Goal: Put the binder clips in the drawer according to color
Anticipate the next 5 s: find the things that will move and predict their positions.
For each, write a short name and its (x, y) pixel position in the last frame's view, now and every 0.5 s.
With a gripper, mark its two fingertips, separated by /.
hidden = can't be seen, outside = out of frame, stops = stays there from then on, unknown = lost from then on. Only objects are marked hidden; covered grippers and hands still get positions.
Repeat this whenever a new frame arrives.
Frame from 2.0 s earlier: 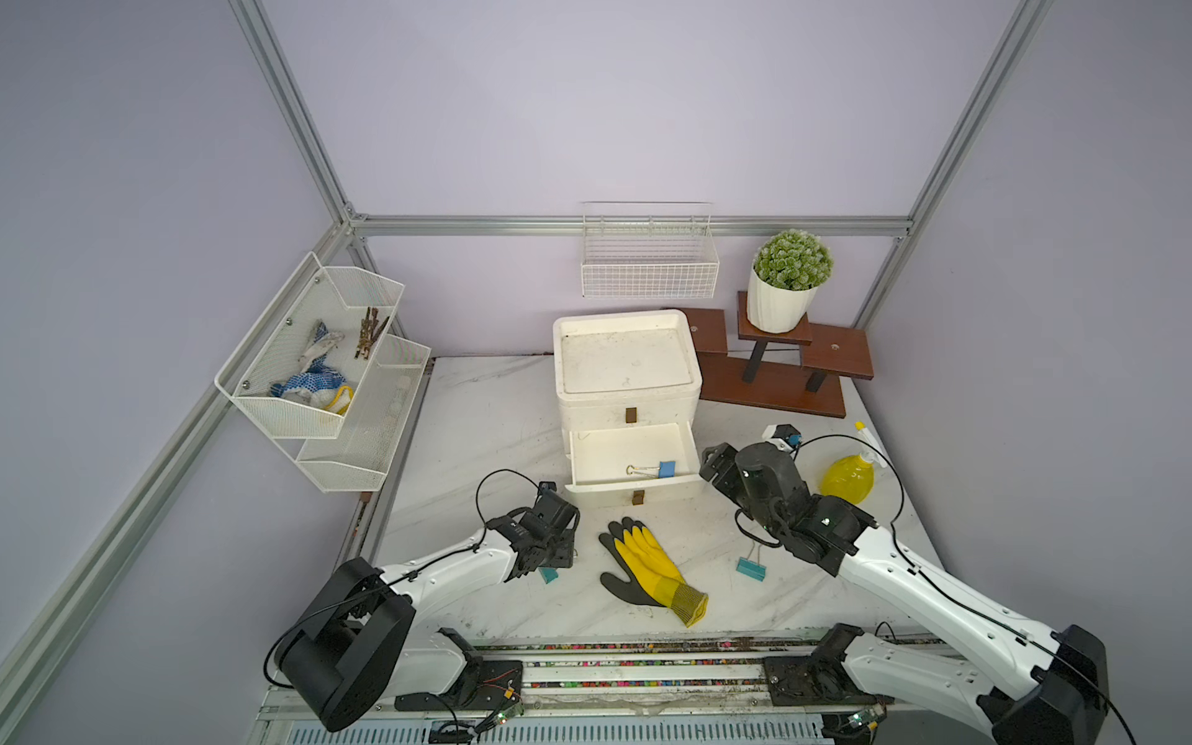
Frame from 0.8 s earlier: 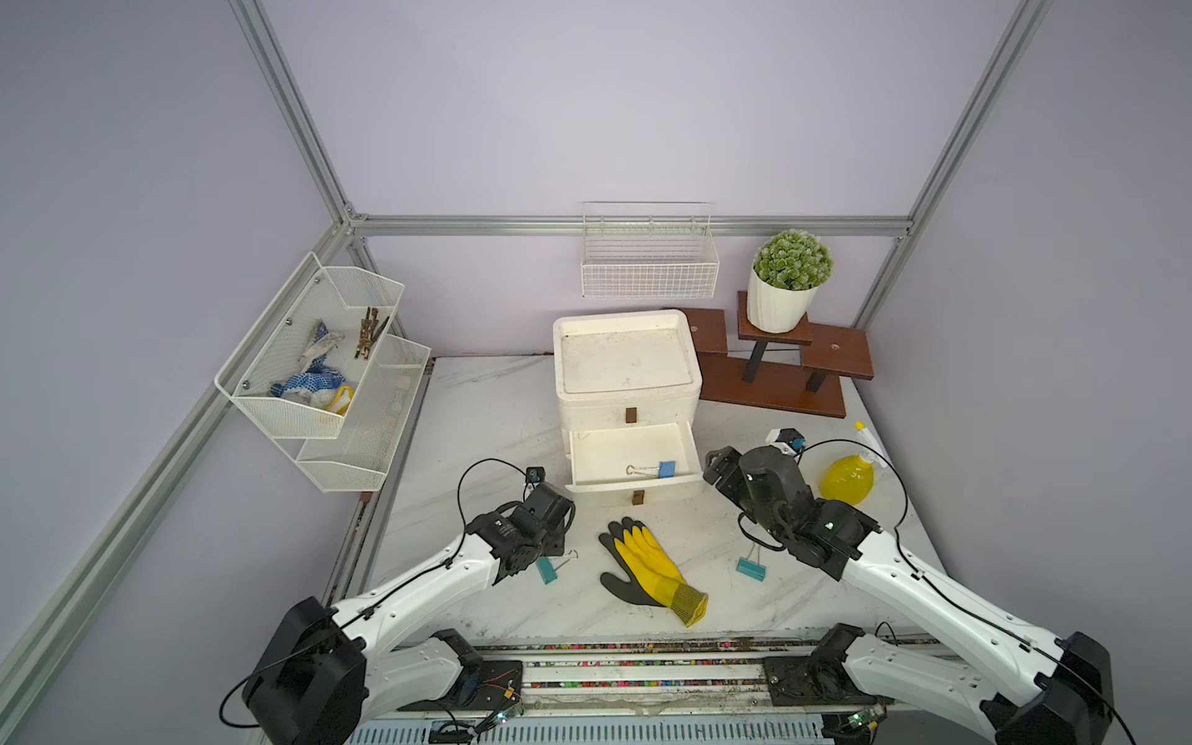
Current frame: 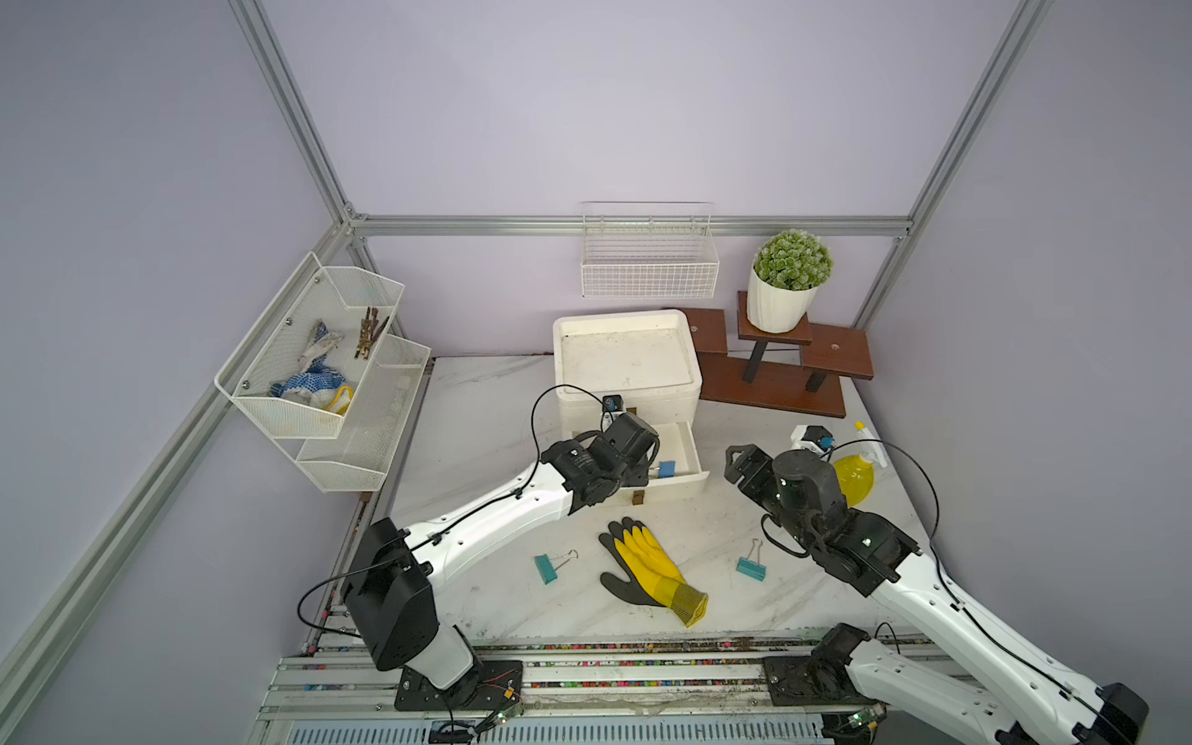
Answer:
blue binder clip: hidden hidden hidden (626, 475) (626, 474) (626, 473) (627, 470) (626, 458) (624, 449) hidden hidden
blue binder clip: (661, 469) (661, 469) hidden (661, 469) (661, 469) (661, 469) (662, 465) (661, 453) (659, 437) (658, 428) hidden
robot's left gripper: (615, 460)/(640, 459) (617, 471)/(644, 470) (613, 467)/(648, 466) (634, 507)/(661, 507) (640, 512)/(668, 511) (636, 502)/(652, 501) (643, 498)/(644, 498) (644, 484)/(645, 484) (638, 459)/(639, 459) (637, 448)/(638, 448) (636, 442)/(637, 442)

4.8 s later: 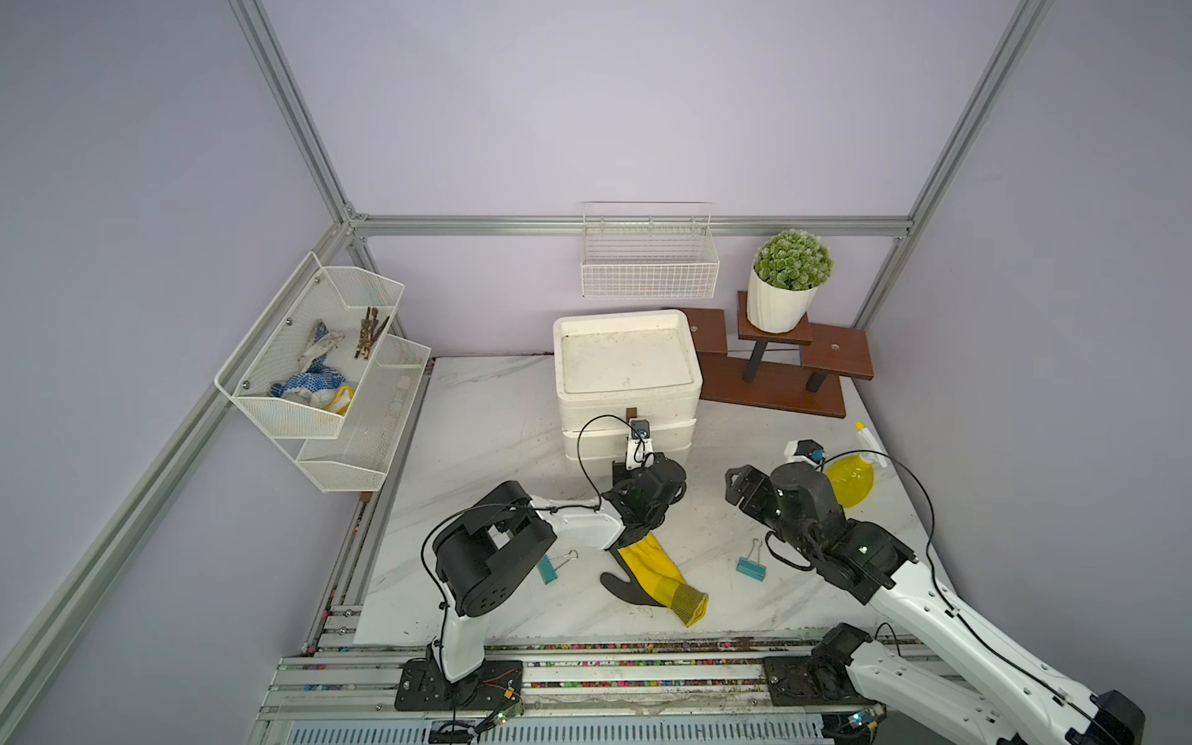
robot's left gripper: (636, 443)/(637, 443) (636, 440)/(637, 440) (632, 439)/(637, 439) (622, 470)/(652, 465) (615, 480)/(643, 476) (617, 466)/(640, 463) (629, 463)/(630, 463) (634, 467)/(634, 467) (637, 479)/(637, 479) (640, 497)/(641, 497) (640, 508)/(640, 508)

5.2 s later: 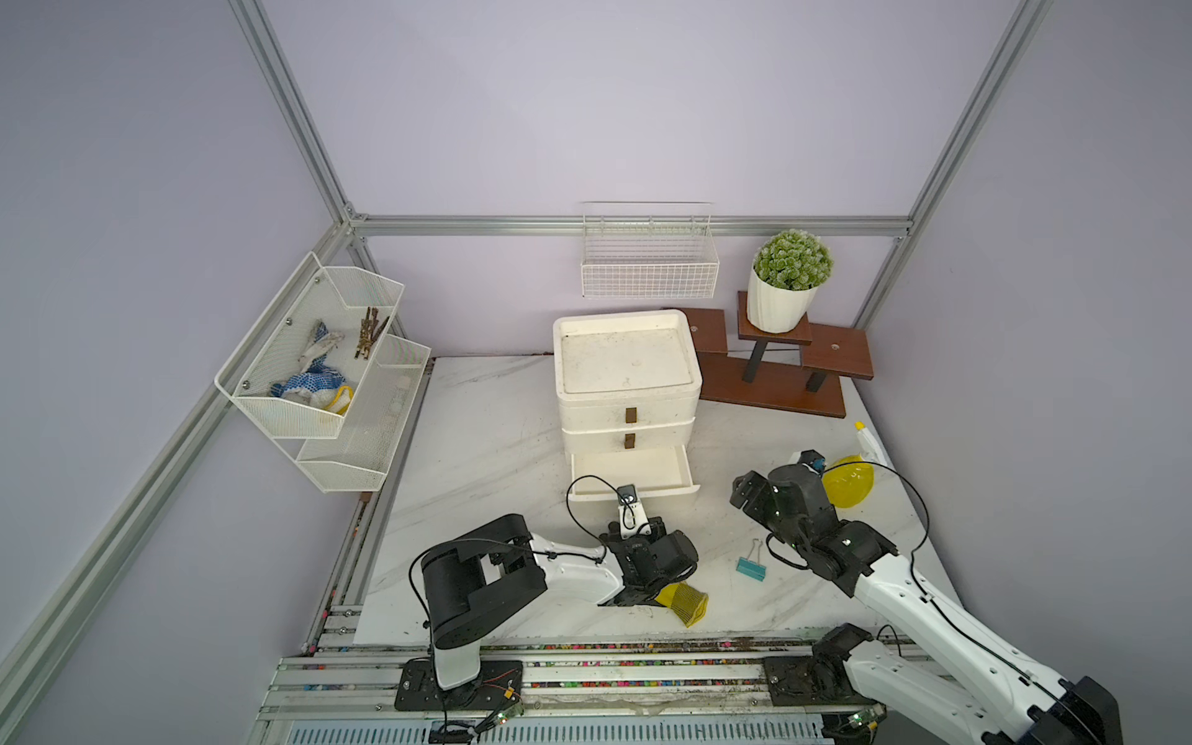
teal binder clip: (751, 564) (751, 564) (751, 564) (751, 564) hidden hidden hidden hidden hidden hidden (658, 486)
robot's left gripper: (639, 514)/(640, 514) (641, 520)/(641, 520) (629, 521)/(662, 515) (585, 524)/(634, 504) (519, 543)/(563, 512) (517, 540)/(561, 509) (515, 536)/(559, 505) (491, 537)/(534, 504) (496, 559)/(539, 527) (507, 594)/(535, 547) (523, 598)/(546, 549)
robot's right gripper: (736, 481)/(772, 505) (737, 489)/(774, 514) (737, 509)/(776, 533) (726, 550)/(770, 566) (730, 561)/(768, 573) (734, 565)/(766, 576) (739, 566)/(765, 575) (676, 467)/(701, 473) (649, 480)/(673, 481) (645, 485)/(675, 483) (648, 469)/(685, 466)

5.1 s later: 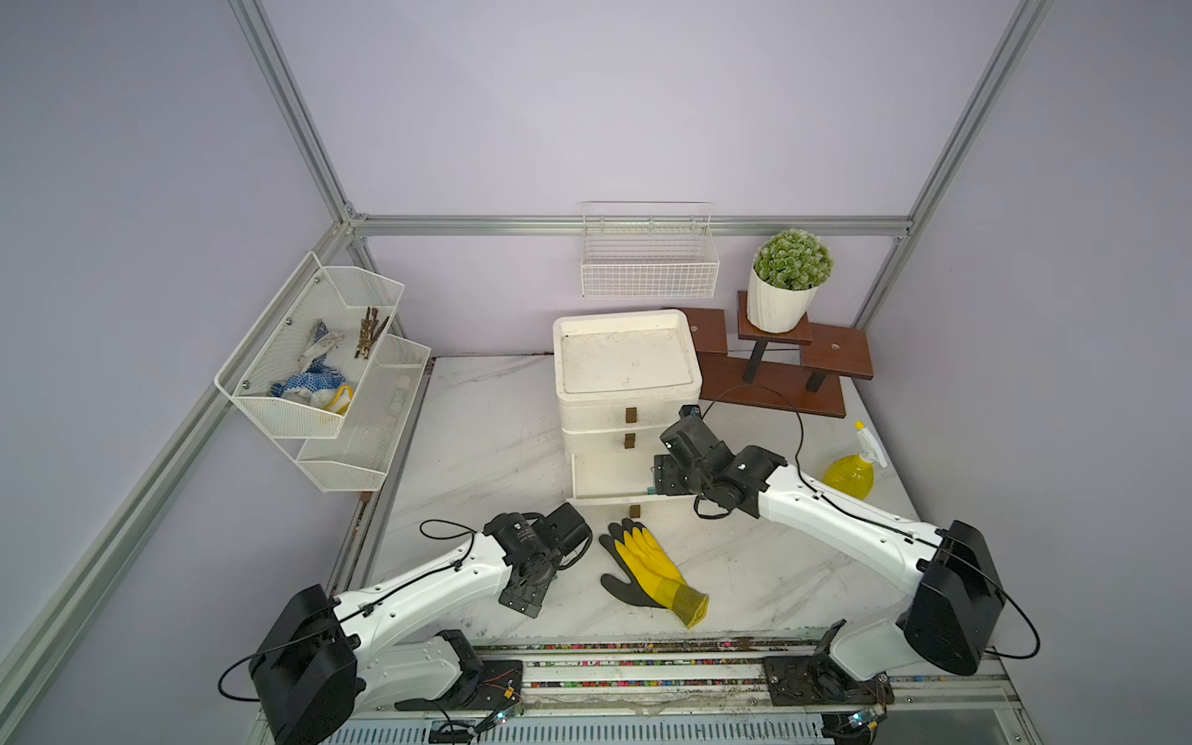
robot's left gripper: (528, 598)/(549, 550) (514, 542)/(553, 508) (509, 583)/(560, 573) (525, 592)/(549, 561) (541, 577)/(562, 542) (540, 580)/(564, 544) (568, 562)/(593, 532) (546, 558)/(586, 541) (545, 550)/(588, 559) (551, 538)/(589, 549) (553, 551)/(586, 560)
robot's right gripper: (656, 471)/(693, 468) (667, 479)/(705, 477) (663, 480)/(700, 478) (662, 483)/(699, 480) (662, 484)/(699, 483) (663, 486)/(700, 485) (665, 491)/(702, 490) stops

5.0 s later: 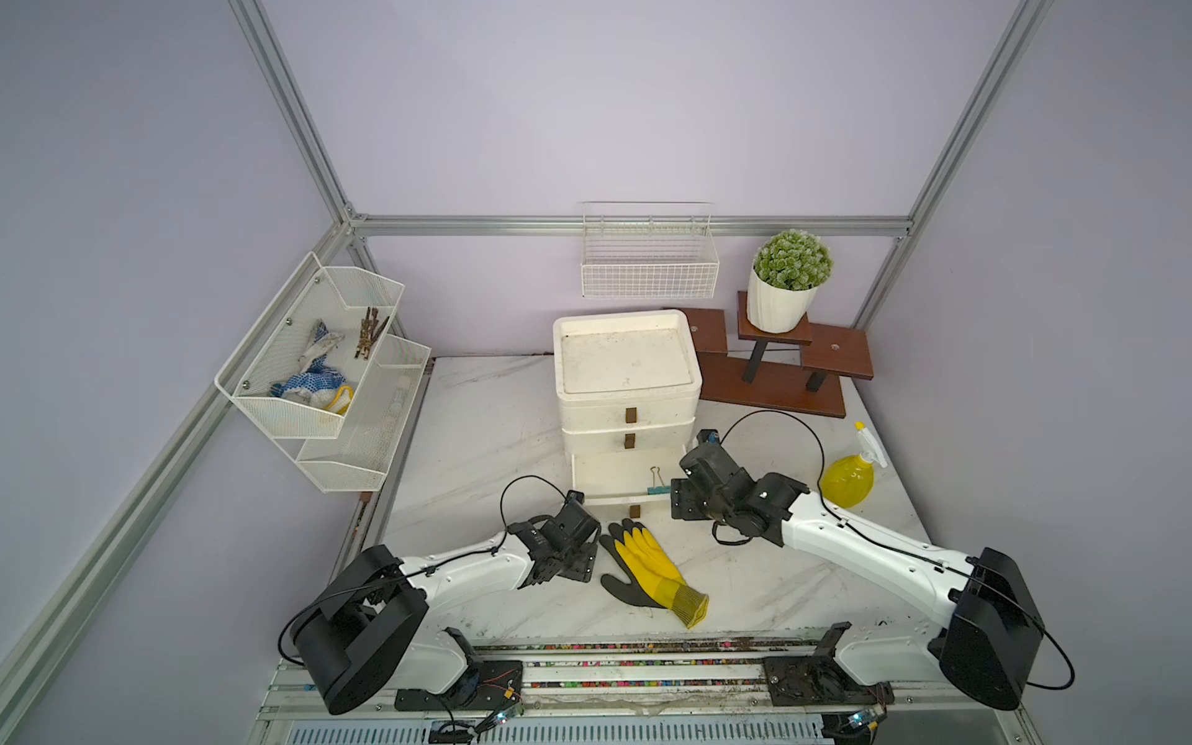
teal binder clip: (658, 486) (658, 486) (658, 486) (658, 486) (658, 486) (658, 486) (658, 486) (657, 483) (656, 469) (656, 453) hidden
robot's left gripper: (553, 550)/(587, 559) (553, 548)/(586, 558) (559, 551)/(581, 557) (580, 514)/(604, 514) (606, 484)/(628, 481) (605, 488)/(628, 485) (617, 495)/(653, 488) (626, 524)/(643, 520) (629, 498)/(646, 494) (618, 478)/(644, 470) (609, 478)/(636, 462)
robot's right gripper: (671, 494)/(709, 493) (671, 495)/(708, 494) (671, 495)/(709, 494) (680, 486)/(718, 487) (688, 486)/(727, 487) (687, 488)/(726, 489) (689, 499)/(727, 500) (714, 493)/(752, 499) stops

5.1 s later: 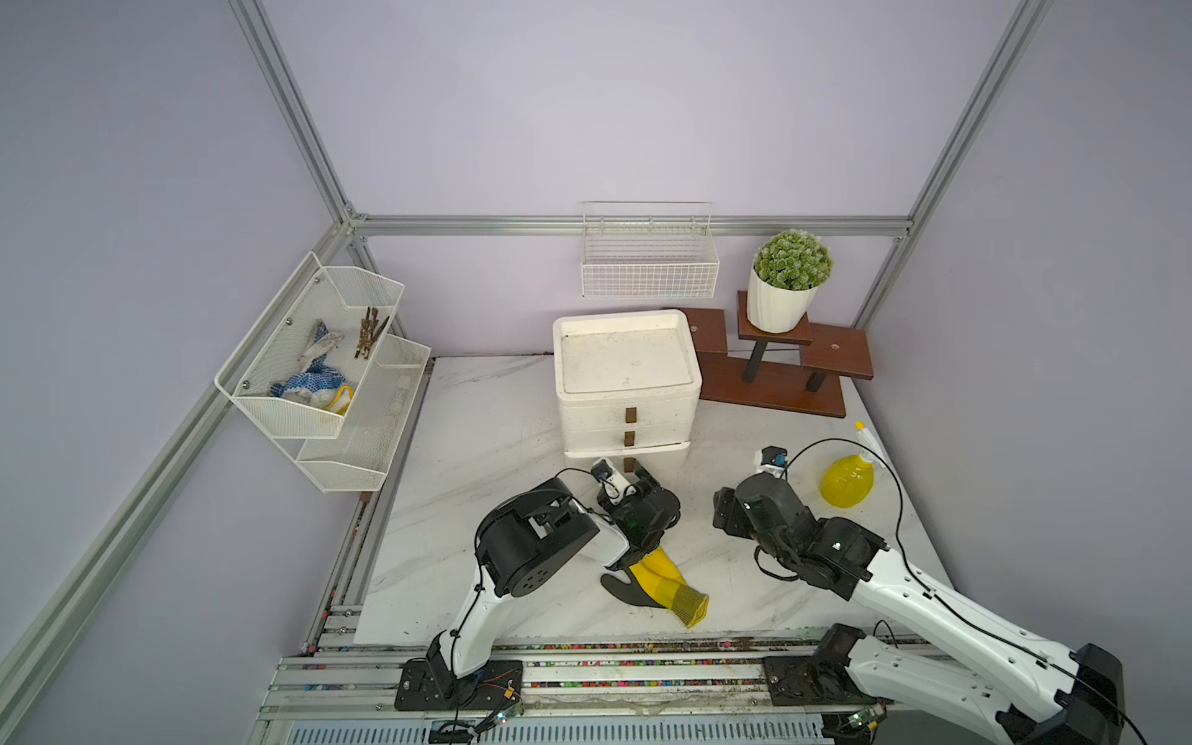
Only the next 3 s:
robot's left gripper: (610, 477)/(636, 460) (609, 472)/(634, 452) (603, 477)/(630, 456) (536, 462)/(578, 435) (438, 495)/(487, 481) (445, 465)/(492, 458) (443, 463)/(489, 455)
robot's right gripper: (715, 496)/(754, 503) (716, 499)/(754, 507) (717, 496)/(756, 505) (748, 438)/(799, 452) (781, 459)/(829, 472) (772, 452)/(819, 462) (772, 441)/(819, 451)

